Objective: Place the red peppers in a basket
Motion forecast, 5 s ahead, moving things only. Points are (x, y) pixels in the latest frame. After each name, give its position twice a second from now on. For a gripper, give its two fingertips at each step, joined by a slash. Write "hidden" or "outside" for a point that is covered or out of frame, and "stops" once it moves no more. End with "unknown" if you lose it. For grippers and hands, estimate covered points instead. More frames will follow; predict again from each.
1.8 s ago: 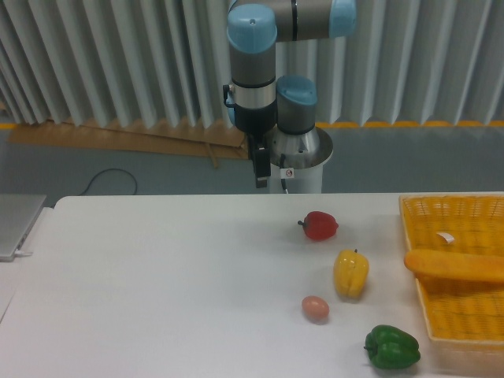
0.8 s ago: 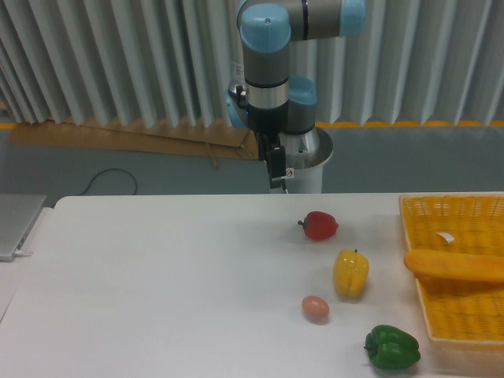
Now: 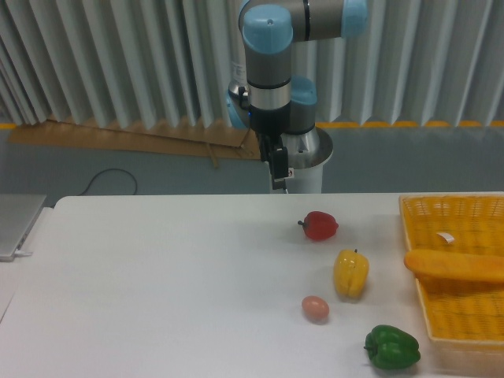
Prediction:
gripper: (276, 189)/(266, 163) (305, 194)/(289, 169) (328, 209)/(307, 185) (345, 232)/(321, 207) (322, 250)/(313, 219) (292, 243)/(288, 212) (306, 223)/(299, 194) (310, 218)/(304, 190) (324, 233)/(317, 203) (331, 236)/(324, 207) (334, 240)/(327, 211)

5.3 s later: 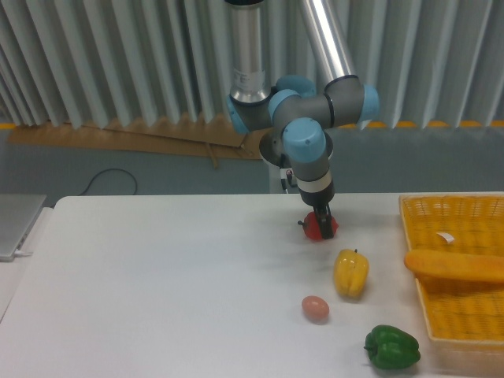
red bell pepper: (320, 226) (320, 226) (320, 226) (320, 226) (320, 225) (319, 224) (325, 224) (341, 217) (360, 210) (380, 202) (402, 200)
gripper: (330, 237)/(323, 208) (318, 234)/(312, 206) (324, 235)/(318, 206) (326, 236)/(320, 207) (323, 237)/(317, 208) (320, 234)/(316, 215) (324, 232)/(321, 219) (342, 222)/(336, 209) (356, 215)/(349, 202) (382, 208)/(375, 195) (401, 206)/(395, 193)

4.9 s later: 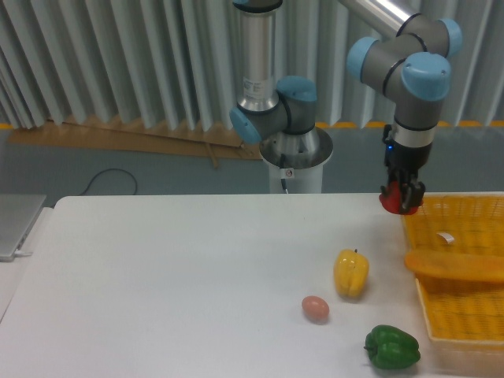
red bell pepper: (400, 200) (418, 202) (437, 206) (451, 209) (446, 228) (438, 243) stops
gripper: (399, 206)/(393, 193) (417, 210)/(412, 196) (435, 210)/(430, 197) (457, 213)/(453, 200) (457, 222)/(450, 194) (457, 224)/(450, 194) (418, 233)/(406, 203) (376, 235)/(363, 206) (353, 227)/(342, 198) (324, 213)/(315, 184) (310, 211)/(305, 182)

